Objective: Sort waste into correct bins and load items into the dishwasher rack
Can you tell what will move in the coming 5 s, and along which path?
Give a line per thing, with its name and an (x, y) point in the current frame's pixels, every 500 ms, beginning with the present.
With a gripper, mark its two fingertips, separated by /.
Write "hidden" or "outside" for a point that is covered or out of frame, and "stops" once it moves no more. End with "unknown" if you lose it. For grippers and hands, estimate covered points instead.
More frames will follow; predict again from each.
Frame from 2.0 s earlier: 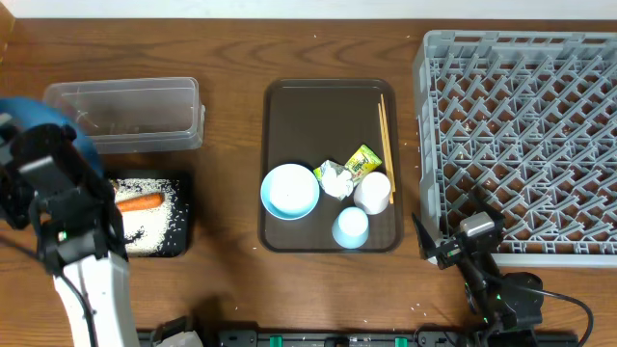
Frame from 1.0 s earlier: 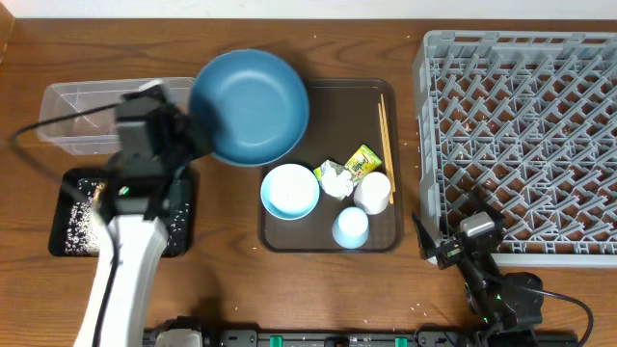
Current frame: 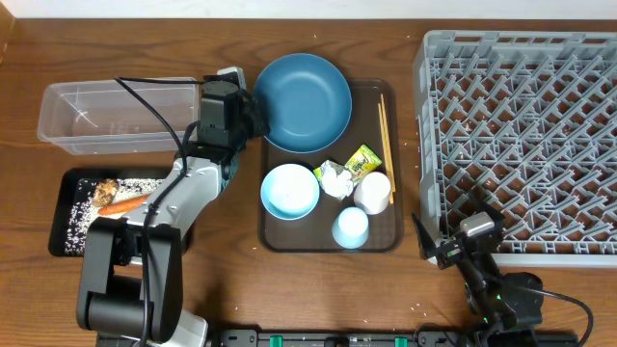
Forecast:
dark blue plate: (302, 102) (309, 109) (315, 114) stops
left gripper: (267, 118)/(269, 126) (262, 117)/(265, 133) (257, 124)/(260, 146) (248, 164)/(252, 188) (241, 197)/(246, 221) (218, 180)/(226, 204) (148, 178)/(158, 198) stops
right gripper: (413, 214)/(469, 192) (413, 214)/(469, 192) (413, 214)/(469, 192) (413, 214)/(469, 192) (413, 214)/(469, 192) (402, 236)/(460, 195) (382, 276)/(423, 216) (394, 268)/(449, 211) (391, 200)/(436, 125) (374, 138)/(415, 84) (341, 147)/(378, 98)

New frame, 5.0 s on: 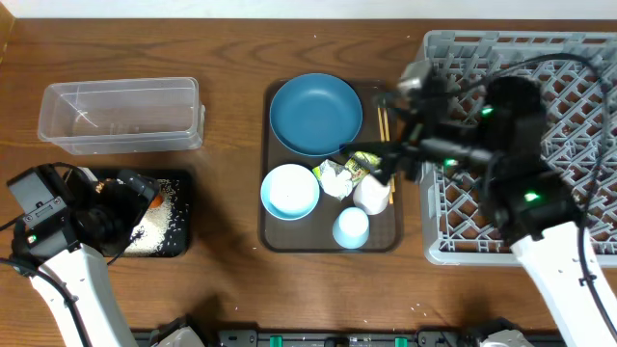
right gripper: (341, 147)/(378, 98) (299, 185)/(328, 163) (270, 198)/(296, 185) (263, 202)/(287, 187) (265, 210)/(287, 193) (266, 218)/(287, 200) stops

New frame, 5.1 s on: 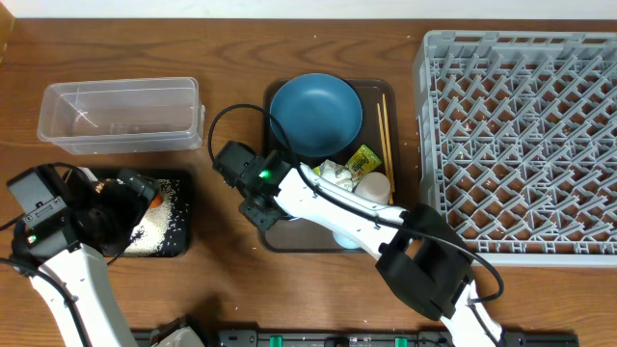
light blue bowl: (289, 191) (289, 191) (289, 191) hidden hidden (287, 193) (286, 193) (288, 197) (291, 206) hidden hidden
right gripper: (267, 216)/(288, 200) (267, 216)/(288, 200) (267, 217)/(288, 200) (267, 218)/(287, 201) (267, 219)/(287, 201) (266, 216)/(286, 200) (269, 203)/(294, 195) (270, 220)/(290, 210) (272, 230)/(281, 222) (278, 211)/(286, 202) (305, 175)/(313, 167)

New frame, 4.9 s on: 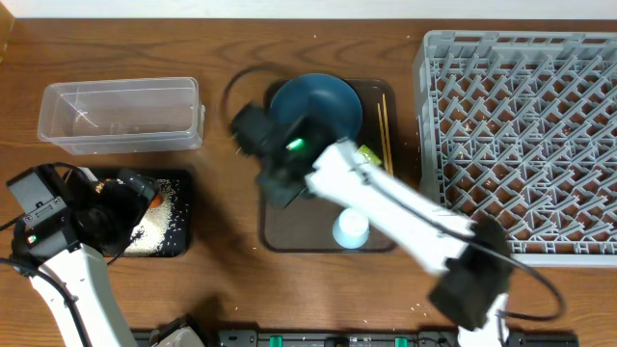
light blue bowl: hidden hidden (515, 84) (514, 83) (528, 77) (525, 74) (523, 73) (513, 67) stops
right gripper: (283, 195)/(291, 187) (375, 135)/(382, 129) (456, 96)/(463, 90) (495, 76)/(501, 72) (510, 69)/(517, 65) (508, 67)/(515, 64) (507, 68)/(514, 65) (538, 78)/(539, 70) (510, 76)/(515, 71) (512, 97)/(526, 82) (514, 107)/(531, 87)

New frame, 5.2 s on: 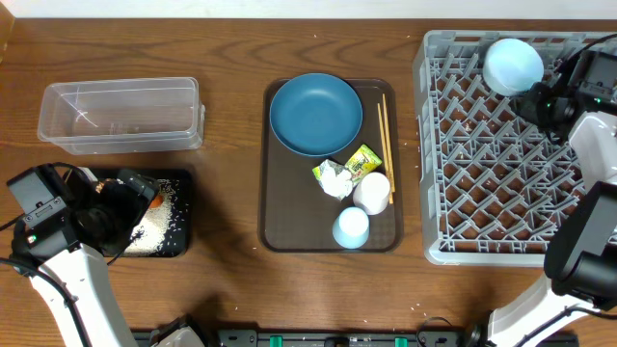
light blue bowl: (513, 67) (513, 67) (514, 67) (516, 67) (518, 67) hidden hidden hidden (519, 81) (532, 79) (527, 76)
right gripper: (515, 107)/(532, 88) (504, 82)/(506, 58) (495, 82)/(496, 56) (487, 89)/(489, 60) (480, 95)/(482, 65) (481, 91)/(483, 65) (484, 85)/(487, 64) (496, 79)/(501, 66) (509, 72)/(516, 68) (533, 66)/(539, 61) (531, 62)/(537, 57)

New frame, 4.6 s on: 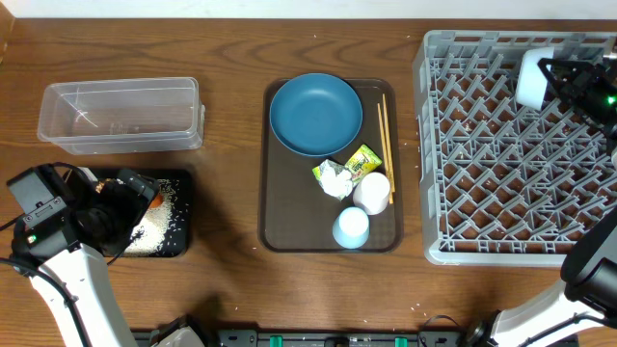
light blue bowl: (534, 78) (525, 75) (518, 72) (532, 79) (540, 78) (532, 80) (523, 78) (516, 70) (513, 67) (512, 67) hidden
right gripper: (538, 65)/(544, 60) (529, 61)/(535, 57) (523, 59)/(528, 54) (536, 65)/(542, 60) (546, 64)/(552, 59) (538, 65)/(543, 60) (528, 64)/(533, 59) (535, 66)/(540, 61) (552, 71)/(557, 65) (516, 67)/(519, 60) (472, 59)/(477, 47)

